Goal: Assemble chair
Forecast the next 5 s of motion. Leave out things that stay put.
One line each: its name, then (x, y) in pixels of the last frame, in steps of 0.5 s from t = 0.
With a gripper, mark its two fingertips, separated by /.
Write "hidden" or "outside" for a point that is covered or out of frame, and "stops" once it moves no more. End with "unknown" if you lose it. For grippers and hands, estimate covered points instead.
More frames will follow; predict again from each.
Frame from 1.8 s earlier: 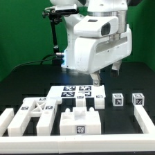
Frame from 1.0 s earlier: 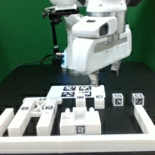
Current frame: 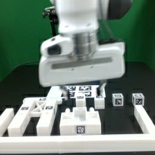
white chair seat: (80, 122) (80, 122) (80, 122) (80, 122) (81, 121) (88, 121) (91, 120) (101, 122) (115, 125) (123, 128) (125, 128)
gripper: (70, 99)/(96, 95) (63, 114)/(88, 112) (62, 117)/(87, 115) (58, 117)/(83, 114) (61, 119)/(81, 117) (70, 118)/(73, 118) (71, 118)/(72, 118) (80, 119)/(81, 119) (98, 124)/(99, 124) (100, 127)/(101, 127) (103, 127)/(104, 127)

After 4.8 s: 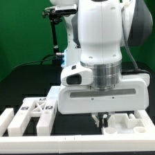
white chair leg: hidden hidden hidden (99, 101) (99, 101) (99, 101) (99, 101) (99, 101) (100, 100) (101, 99) (103, 91)
gripper: (103, 127)/(104, 127) (99, 127)/(108, 126) (90, 127)/(117, 126) (87, 120)/(114, 118) (88, 96)/(114, 94) (88, 94)/(111, 94) (89, 94)/(111, 93) (91, 98)/(113, 99) (95, 101)/(109, 101) (97, 101)/(106, 101) (99, 88)/(109, 87)

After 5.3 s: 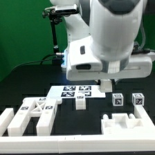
white chair leg: (105, 84) (119, 84) (124, 88) (138, 98) (139, 103) (140, 109) (141, 114) (141, 115) (140, 116) stops
gripper: (101, 84)/(111, 83) (115, 79)/(126, 78) (119, 80)/(131, 79) (131, 86)/(144, 84) (132, 94)/(145, 92) (134, 103)/(146, 101) (134, 104)/(146, 102) (129, 104)/(151, 101) (125, 105)/(153, 101) (126, 105)/outside (123, 110)/(153, 106)

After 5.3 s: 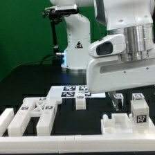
white chair leg: (140, 116) (140, 116) (140, 116) (140, 115) (140, 114) (141, 113) stops
gripper: (122, 108)/(152, 104) (125, 112)/(154, 108) (133, 110)/(147, 109) (133, 108)/(146, 110) (137, 106)/(146, 111) (139, 104)/(146, 110) (131, 103)/outside (127, 107)/outside (129, 111)/(152, 110) (133, 111)/(147, 112) (134, 109)/(141, 113)

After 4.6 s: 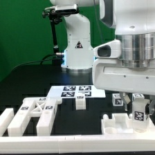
gripper: (133, 111)/(146, 113) (135, 108)/(141, 113) (131, 107)/(148, 113) (129, 108)/outside (129, 110)/(154, 108) (135, 109)/(148, 110) (140, 109)/(147, 113) (137, 109)/(150, 114) (129, 111)/outside (130, 114)/outside (135, 113)/(148, 114)

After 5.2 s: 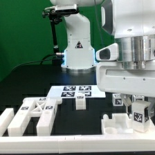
gripper: (134, 113)/(146, 115) (134, 112)/(140, 116) (128, 111)/(154, 114) (127, 115)/outside (137, 114)/(152, 114) (139, 112)/(149, 116) (140, 113)/(147, 116) (127, 112)/(154, 114) (126, 114)/outside (134, 114)/(147, 113) (136, 111)/(148, 114)

